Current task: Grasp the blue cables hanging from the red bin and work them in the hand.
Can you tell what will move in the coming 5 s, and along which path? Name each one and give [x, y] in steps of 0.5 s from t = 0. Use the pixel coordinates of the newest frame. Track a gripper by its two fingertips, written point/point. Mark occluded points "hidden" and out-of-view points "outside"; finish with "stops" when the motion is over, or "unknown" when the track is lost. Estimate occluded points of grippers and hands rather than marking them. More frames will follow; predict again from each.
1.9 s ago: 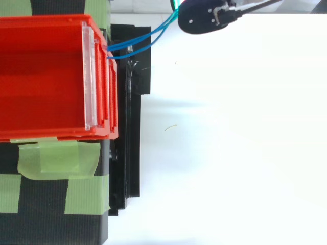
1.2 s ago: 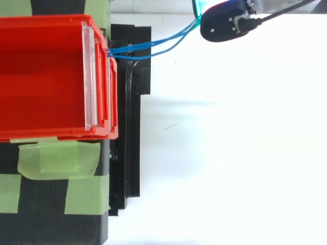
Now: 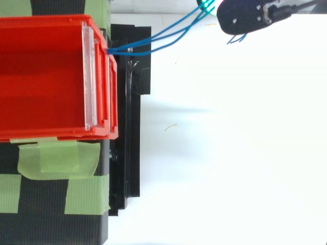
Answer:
blue cables: [185, 29] [186, 30] [185, 32] [185, 33] [185, 34] [185, 35] [183, 36] [184, 38] [182, 35] [179, 33] [180, 33]
robot gripper with tactile fingertips: [219, 14]/[208, 12] [228, 19]/[209, 7] [228, 20]/[211, 5] [225, 19]/[210, 8] [221, 19]/[209, 11] [218, 18]/[209, 14] [218, 22]/[203, 12] [217, 26]/[203, 14] [209, 18]/[201, 10] [203, 11]/[198, 5] [206, 13]/[197, 4]

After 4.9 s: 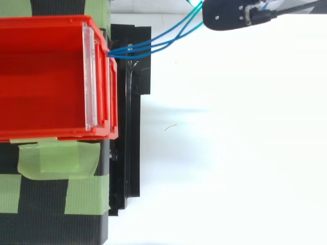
blue cables: [179, 33] [182, 35] [188, 40] [190, 43] [187, 46] [183, 48] [182, 52] [182, 48] [174, 38] [170, 33] [173, 37]
robot gripper with tactile fingertips: [204, 10]/[197, 5] [214, 26]/[198, 2] [222, 46]/[203, 20] [224, 53]/[205, 31] [213, 57]/[199, 35] [200, 61]/[192, 38] [196, 66]/[192, 44] [198, 61]/[194, 39] [187, 40]/[183, 25] [181, 30]/[177, 20] [186, 40]/[184, 27]

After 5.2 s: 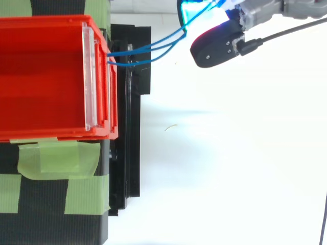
blue cables: [176, 39] [176, 38] [175, 34] [170, 27] [166, 24] [163, 24] [166, 29] [166, 27] [166, 25] [164, 21] [162, 18]
robot gripper with tactile fingertips: [191, 47]/[188, 32] [193, 46]/[190, 29] [196, 37]/[193, 19] [197, 20]/[192, 3] [183, 13]/[181, 0] [176, 10]/[176, 0] [178, 18]/[175, 8] [180, 14]/[177, 4] [183, 12]/[178, 2] [187, 4]/[179, 1] [187, 0]/[179, 0]

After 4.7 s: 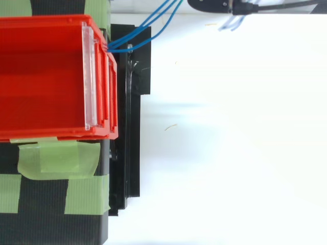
blue cables: [162, 18] [162, 18] [163, 19] [163, 19] [163, 19] [165, 23] [165, 20] [171, 29] [177, 31] stops
robot gripper with tactile fingertips: [188, 0]/[180, 0] [186, 0]/[179, 0] [185, 0]/[180, 0] [186, 0]/[181, 0] [187, 1]/[180, 0] [190, 3]/[183, 0] [188, 0]/[181, 0] [195, 12]/[182, 10] [199, 16]/[178, 20] [202, 17]/[178, 22] [200, 22]/[178, 22]

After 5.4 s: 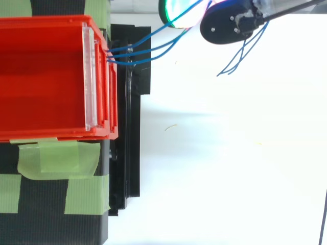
blue cables: [180, 31] [183, 35] [193, 49] [200, 57] [206, 65] [205, 67] [202, 67] [202, 67] [203, 69] [204, 71] [204, 71]
robot gripper with tactile fingertips: [201, 24]/[178, 24] [224, 46]/[181, 29] [242, 59]/[193, 43] [241, 64]/[201, 51] [240, 68]/[209, 60] [233, 66]/[209, 60] [225, 63]/[208, 59] [221, 63]/[208, 59] [222, 65]/[210, 61] [223, 68]/[213, 64] [223, 68]/[213, 64]

